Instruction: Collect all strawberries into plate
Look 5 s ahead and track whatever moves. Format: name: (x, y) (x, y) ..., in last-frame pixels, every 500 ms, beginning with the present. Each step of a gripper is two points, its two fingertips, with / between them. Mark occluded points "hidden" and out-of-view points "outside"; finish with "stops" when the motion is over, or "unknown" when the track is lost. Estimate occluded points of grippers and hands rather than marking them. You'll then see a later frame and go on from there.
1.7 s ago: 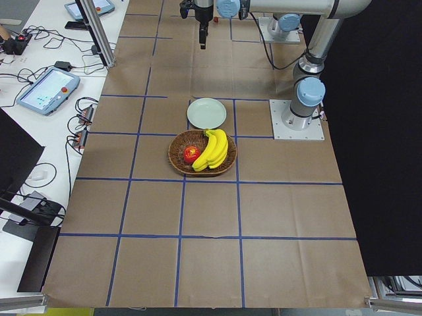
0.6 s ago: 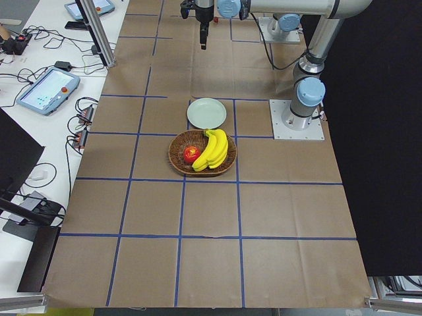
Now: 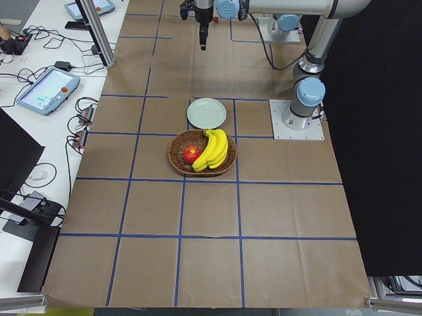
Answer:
robot's right gripper: outside (207, 3)/outside (206, 20)/(207, 11) (204, 33)/(205, 24) (207, 37)/(208, 28) (207, 37)/(208, 30) (207, 35)/(207, 32) (202, 29)/(203, 26) (202, 28)/(203, 25) (204, 50)/(205, 47) (203, 66)/(204, 63)

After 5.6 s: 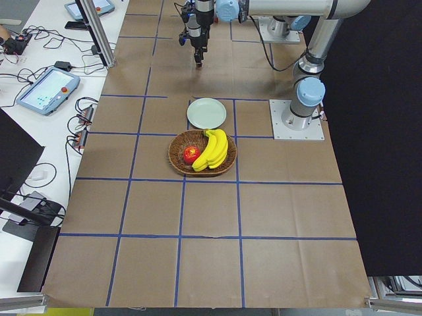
red strawberry: (200, 65) (201, 65) (202, 65) (202, 65) (202, 65) (202, 65) (202, 65) (202, 66) (201, 71) (201, 76) (202, 88)
robot's left gripper: (206, 54)/(208, 41) (202, 56)/(204, 43) (194, 59)/(196, 46) (197, 64)/(198, 52) (198, 69)/(199, 58) (202, 71)/(203, 60) (202, 71)/(203, 61) (201, 70)/(201, 61) (202, 69)/(202, 63) (199, 68)/(199, 64) (204, 96)/(205, 92)
robot's right gripper: (199, 61)/(201, 54) (198, 30)/(200, 22) (201, 14)/(203, 5) (200, 18)/(202, 10) (201, 26)/(202, 18) (203, 29)/(204, 21) (204, 29)/(204, 24) (203, 26)/(203, 23) (202, 16)/(202, 12) (201, 17)/(202, 14) (203, 33)/(204, 29)

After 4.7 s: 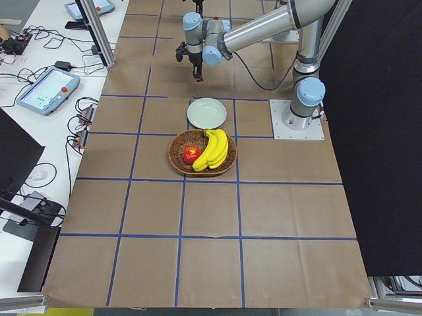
red strawberry: (200, 79) (201, 93) (198, 104) (196, 113) stops
robot's left gripper: (199, 81)/(200, 77) (208, 109)/(209, 105) (209, 118)/(211, 114) (206, 120)/(209, 107) (204, 110)/(205, 97) (203, 87)/(203, 74) (200, 70)/(199, 58) (197, 70)/(197, 58) (198, 71)/(197, 59) (198, 71)/(197, 60) (198, 67)/(197, 62)
robot's right gripper: (201, 23)/(202, 19) (204, 44)/(206, 41) (205, 65)/(206, 62) (203, 67)/(205, 62) (200, 52)/(203, 42) (203, 21)/(204, 12) (207, 5)/outside (213, 11)/(212, 4) (215, 22)/(215, 14) (217, 24)/(217, 17) (219, 24)/(219, 21)

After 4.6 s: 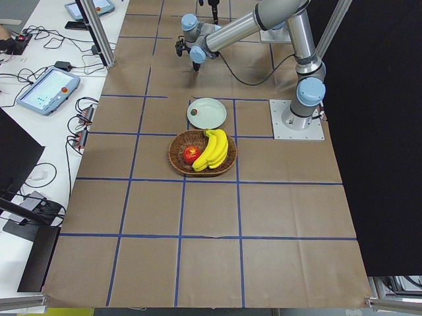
red strawberry: (196, 65) (196, 70) (196, 75) (198, 85) (202, 103) (205, 119) (201, 120) (198, 121) stops
red strawberry: (216, 20) (213, 15) (211, 10) (207, 13) (203, 29) (199, 43) hidden hidden hidden hidden (200, 66)
robot's left gripper: (198, 70)/(197, 61) (197, 67)/(197, 61) (194, 72)/(195, 67) (201, 96)/(203, 91) (209, 116)/(212, 111) (209, 119)/(213, 108) (206, 112)/(209, 99) (203, 98)/(205, 85) (202, 88)/(203, 75) (199, 72)/(199, 60) (195, 69)/(196, 57)
robot's right gripper: (218, 24)/(217, 18) (219, 23)/(218, 21) (214, 17)/(214, 14) (208, 7)/(208, 4) (203, 26)/(203, 23) (202, 58)/(203, 54) (202, 67)/(203, 64) (201, 63)/(203, 56) (201, 30)/(203, 21) outside outside

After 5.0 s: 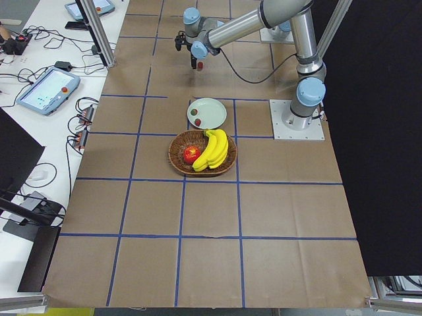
red strawberry: (200, 66) (200, 66) (200, 66) (200, 66) (200, 65) (199, 64) (202, 80) (207, 100) (208, 114) (208, 120) (208, 122)
robot's left gripper: (195, 69)/(196, 57) (197, 71)/(198, 59) (198, 71)/(198, 61) (200, 68)/(200, 64) (200, 69)/(200, 64) (199, 67)/(199, 63) (195, 77)/(196, 73) (204, 104)/(205, 100) (207, 113)/(209, 107) (205, 108)/(209, 96) (203, 84)/(205, 72)

